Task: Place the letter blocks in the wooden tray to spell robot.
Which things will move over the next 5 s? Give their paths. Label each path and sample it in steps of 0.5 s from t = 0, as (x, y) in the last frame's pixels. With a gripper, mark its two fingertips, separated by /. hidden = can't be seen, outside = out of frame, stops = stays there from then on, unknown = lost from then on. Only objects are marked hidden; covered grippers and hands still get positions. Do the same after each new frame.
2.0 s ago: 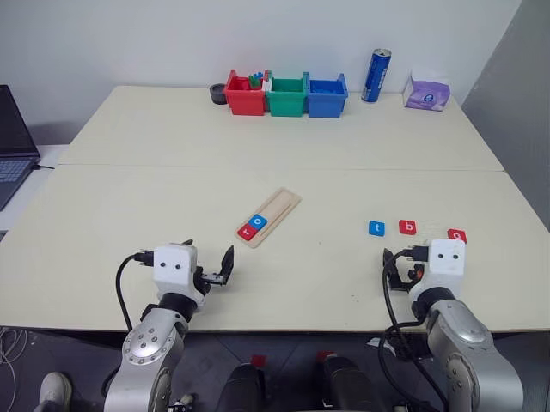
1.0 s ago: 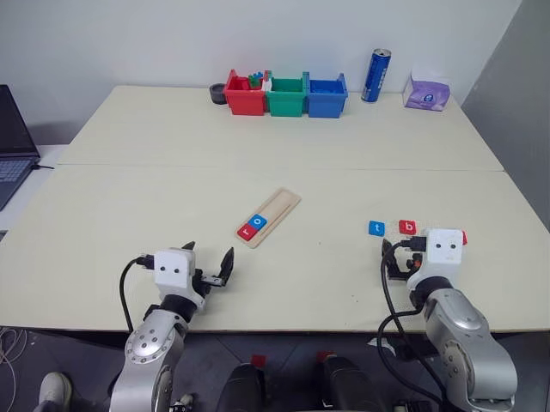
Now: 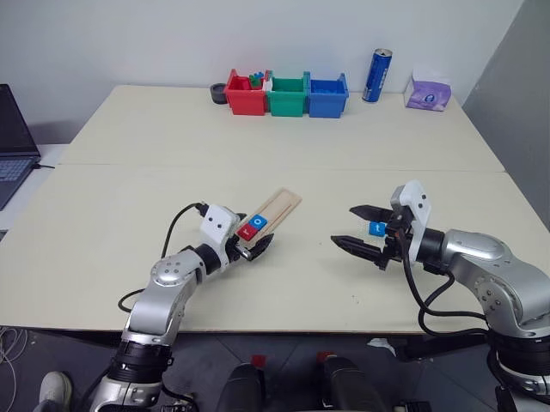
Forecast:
wooden tray: (268, 218) (268, 218) (268, 218) (271, 218) (282, 235) (289, 255) (296, 262) stops
red letter r block: (247, 232) (247, 232) (247, 232) (250, 232) (253, 242) (257, 252) (262, 257) stops
blue letter o block: (258, 221) (258, 221) (258, 221) (261, 221) (270, 235) (276, 251) (281, 257) stops
left gripper: (247, 215)/(274, 233) (243, 216)/(271, 233) (244, 219)/(272, 236) (247, 221)/(270, 236) (257, 229)/(270, 255) (267, 239)/(268, 272) (275, 244)/(275, 276) (282, 235)/(289, 269) (290, 227)/(303, 262) (294, 222)/(310, 259) (294, 223)/(310, 259)
right gripper: (330, 237)/(349, 209) (331, 231)/(352, 205) (330, 229)/(352, 203) (329, 227)/(352, 203) (340, 250)/(356, 217) (342, 265)/(352, 228) (341, 265)/(353, 230) (347, 255)/(367, 228) (352, 245)/(382, 227) (358, 238)/(396, 228) (363, 239)/(404, 231)

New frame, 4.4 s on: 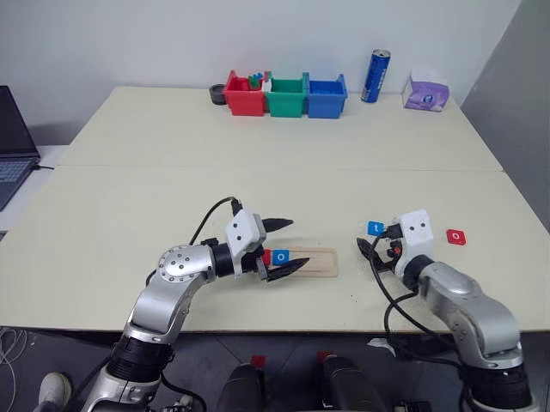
red letter b block: hidden hidden hidden hidden (407, 227) (407, 227) (407, 231) (397, 246) (387, 262) (383, 268) (383, 267)
left gripper: (294, 221)/(310, 258) (294, 222)/(310, 259) (294, 223)/(310, 260) (299, 223)/(315, 261) (313, 222)/(327, 262) (311, 222)/(327, 262) (312, 225)/(327, 265) (310, 231)/(322, 273) (308, 237)/(318, 280) (312, 242)/(319, 288) (316, 242)/(321, 289)
right gripper: (357, 238)/(394, 227) (362, 238)/(402, 231) (368, 239)/(410, 234) (378, 239)/(423, 236) (384, 232)/(427, 233) (388, 223)/(428, 228) (397, 231)/(416, 233) (385, 233)/(411, 227) (373, 235)/(406, 220) (375, 257)/(398, 232) (379, 279)/(388, 248)

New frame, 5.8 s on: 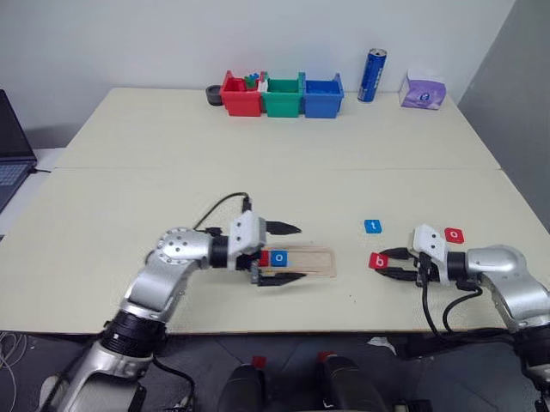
red letter b block: (378, 261) (309, 248) (301, 256) (301, 257) (301, 256) (301, 256) (301, 256) (300, 257) stops
left gripper: (302, 231)/(307, 275) (258, 229)/(262, 270) (256, 232)/(260, 274) (256, 229)/(261, 272) (256, 227)/(261, 269) (257, 226)/(262, 268) (257, 225)/(262, 267) (258, 224)/(263, 267) (259, 223)/(264, 266) (259, 224)/(263, 266) (264, 223)/(270, 265)
right gripper: (375, 270)/(379, 252) (305, 258)/(308, 239) (298, 265)/(301, 247) (298, 266)/(300, 247) (299, 267)/(301, 242) (300, 257)/(303, 235) (300, 238)/(301, 234) (299, 242)/(300, 240) (297, 247)/(298, 245) (289, 245)/(290, 243) (317, 231)/(319, 226)

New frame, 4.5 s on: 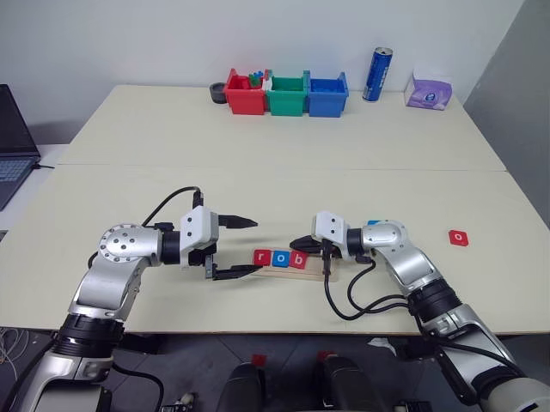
red letter o block: (459, 238) hidden hidden (459, 238) (459, 237) (442, 240) (400, 252) (382, 266) (377, 269) stops
left gripper: (259, 224)/(263, 266) (264, 223)/(270, 265) (285, 219)/(294, 261) (343, 208)/(360, 249) (354, 207)/(372, 246) (345, 215)/(361, 255) (324, 234)/(334, 276) (321, 234)/(331, 276) stops
right gripper: (289, 245)/(290, 243) (317, 231)/(319, 226) (361, 220)/(374, 215) (428, 227)/(472, 229) (436, 232)/(472, 238) (427, 236)/(452, 240) (391, 251)/(411, 251) (362, 262)/(396, 259) (359, 251)/(392, 238) (367, 265)/(384, 237) (370, 282)/(377, 250)

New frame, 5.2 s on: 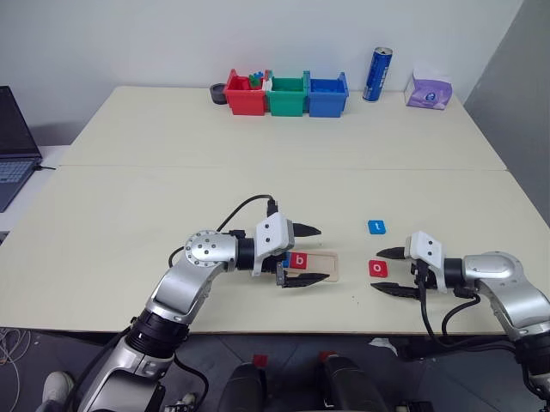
red letter o block: (378, 269) (365, 254) (346, 253) (326, 257) (318, 259) stops
left gripper: (321, 233)/(330, 276) (319, 230)/(326, 276) (297, 231)/(304, 275) (270, 231)/(278, 273) (260, 231)/(268, 272) (261, 230)/(269, 271) (262, 229)/(270, 270) (262, 229)/(270, 270) (262, 231)/(270, 271) (275, 228)/(283, 270) (294, 225)/(302, 267)
right gripper: (370, 284)/(376, 254) (360, 265)/(366, 244) (342, 263)/(347, 245) (323, 266)/(326, 248) (315, 268)/(317, 250) (314, 265)/(318, 244) (312, 256)/(319, 226) (311, 251)/(315, 233) (308, 250)/(309, 244) (329, 241)/(343, 235) (362, 226)/(394, 218)

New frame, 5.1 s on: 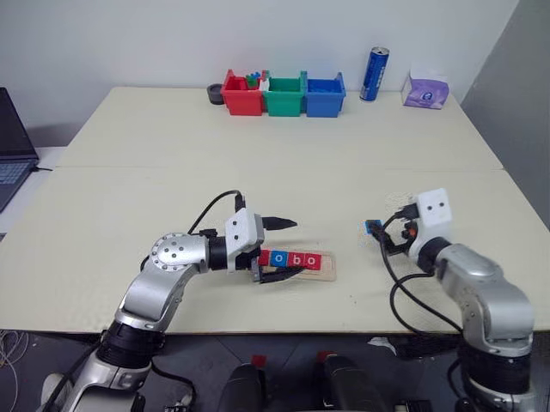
blue letter t block: (376, 227) (376, 227) (380, 227) (388, 256) (382, 272) (386, 274) (382, 272) (379, 273) (344, 253) (338, 258) (334, 262)
left gripper: (297, 224)/(306, 267) (296, 219)/(310, 259) (296, 217)/(311, 257) (297, 219)/(311, 258) (297, 220)/(310, 260) (301, 222)/(314, 263) (304, 226)/(315, 268) (306, 225)/(316, 268) (275, 222)/(284, 264) (275, 225)/(282, 267) (275, 227)/(282, 270)
right gripper: (369, 223)/(404, 215) (364, 229)/(402, 228) (371, 229)/(393, 229) (380, 258)/(400, 256) (367, 251)/(406, 244) (374, 251)/(393, 223) (372, 289)/(377, 254) (375, 282)/(377, 264) (339, 263)/(342, 244) (334, 267)/(336, 248) (330, 271)/(332, 251)

